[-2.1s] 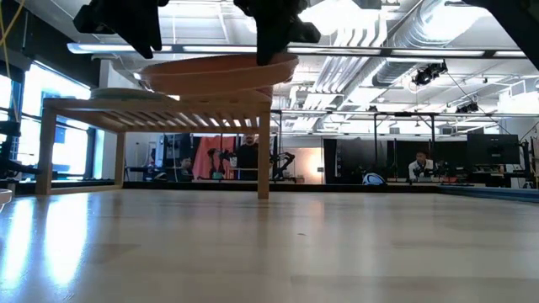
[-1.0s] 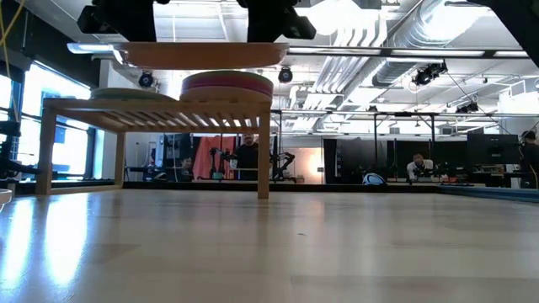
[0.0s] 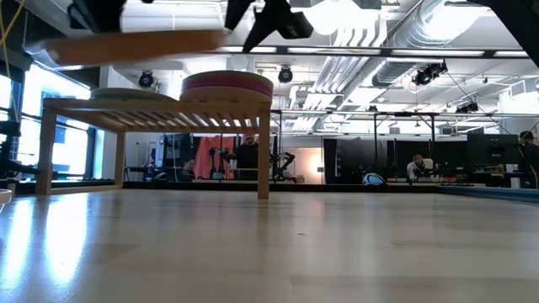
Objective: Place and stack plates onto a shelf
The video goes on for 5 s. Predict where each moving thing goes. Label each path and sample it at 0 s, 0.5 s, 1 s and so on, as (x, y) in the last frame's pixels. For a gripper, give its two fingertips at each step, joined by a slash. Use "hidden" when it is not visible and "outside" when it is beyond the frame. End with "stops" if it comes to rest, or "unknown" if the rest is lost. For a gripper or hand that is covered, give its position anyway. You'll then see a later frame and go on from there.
orange plate: (125, 49) (134, 39) (142, 29) (146, 39) (146, 61) (147, 72) (144, 72) (140, 82) (136, 87) stops
robot's left gripper: (120, 57)/(120, 57) (86, 43)/(86, 43) (98, 43)/(98, 43) (106, 22)/(106, 22) (103, 49)/(103, 49) (105, 60)/(106, 60) (102, 61)/(102, 61) (98, 71)/(99, 71) (92, 79)/(93, 79) (89, 79)/(96, 80) (102, 79)/(108, 79)
robot's right gripper: (230, 37)/(245, 51) (209, 28)/(223, 42) (219, 48)/(228, 56) (235, 68)/(239, 72) (244, 78)/(247, 81) (259, 80)/(262, 85) (258, 75)/(260, 80) stops

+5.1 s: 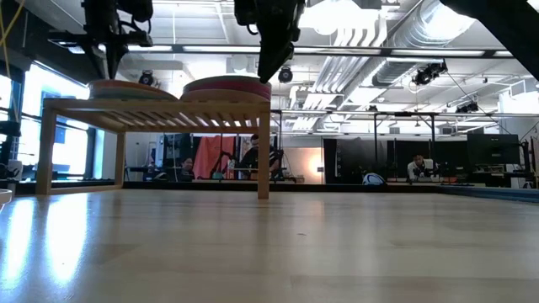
robot's left gripper: (105, 81)/(110, 81) (106, 95)/(111, 96) (108, 99)/(113, 100) (115, 69)/(119, 68) (112, 32)/(114, 28) (89, 5)/outside outside outside outside outside outside
robot's right gripper: (261, 76)/(262, 81) (260, 76)/(263, 81) (260, 76)/(263, 82) (260, 76)/(263, 82) (260, 60)/(266, 70) (261, 25)/(271, 40) outside/(282, 9) outside/(283, 2) outside/(278, 6) stops

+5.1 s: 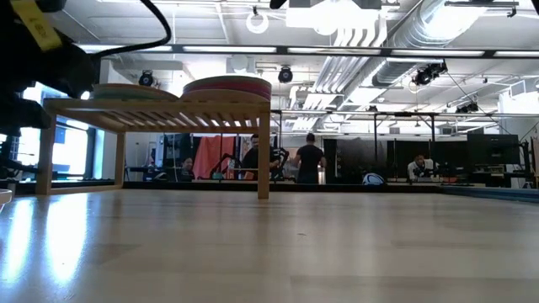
cream plate: (3, 197) (4, 197) (5, 198) (5, 172) (20, 103) (60, 44) (99, 51) (131, 49) (144, 54) (141, 67) (138, 75)
robot's left gripper: outside outside outside outside outside (52, 77)/(52, 76) (82, 74)/(82, 74) (96, 57)/(96, 57) (103, 47)/(103, 47) (99, 60)/(100, 60) (98, 64)/(98, 64)
robot's right gripper: outside/(274, 5) outside/(272, 2) outside/(272, 2) outside/(271, 3) outside/(270, 7) (247, 20)/(263, 31) (270, 50)/(281, 55) (282, 60)/(286, 64) (288, 73)/(290, 75) stops

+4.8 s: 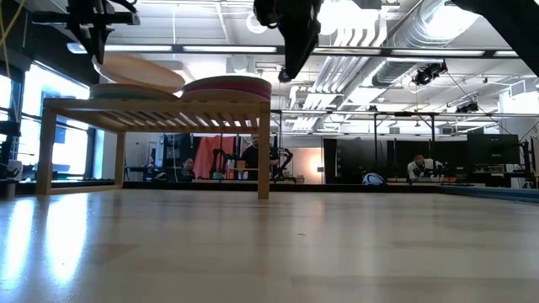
cream plate: (139, 73) (138, 78) (138, 81) (136, 84) (136, 86) stops
robot's left gripper: (99, 63)/(99, 63) (98, 67)/(98, 67) (101, 75)/(101, 75) (97, 75)/(102, 76) (96, 75)/(103, 76) (106, 70)/(112, 69) (134, 39)/(137, 35) outside outside (121, 25)/(116, 16) (135, 45)/(132, 39)
robot's right gripper: (289, 75)/(291, 78) (288, 75)/(292, 78) (288, 75)/(292, 78) (288, 75)/(292, 78) (288, 75)/(292, 78) (287, 74)/(291, 77) (251, 58)/(260, 66) (208, 15)/(219, 30) outside outside outside

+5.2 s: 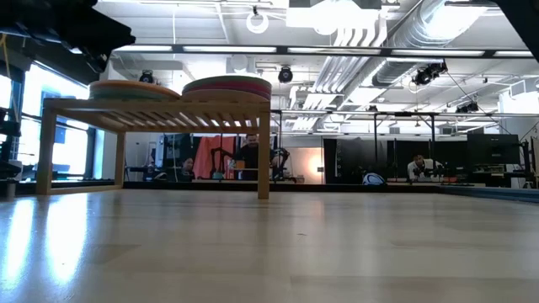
robot's left gripper: (136, 41)/(132, 34) (141, 40)/(139, 35) (143, 54)/(140, 49) (137, 67)/(133, 62) (135, 89)/(130, 85) (133, 105)/(128, 101) stops
robot's right gripper: outside outside outside outside outside outside outside outside outside outside outside/(402, 3)

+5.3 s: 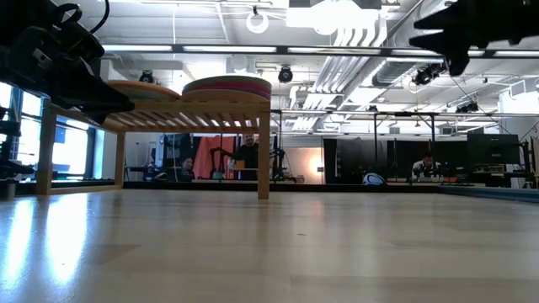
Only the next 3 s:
robot's right gripper: (410, 26)/(407, 39) (412, 69)/(407, 81) (414, 84)/(408, 95) stops

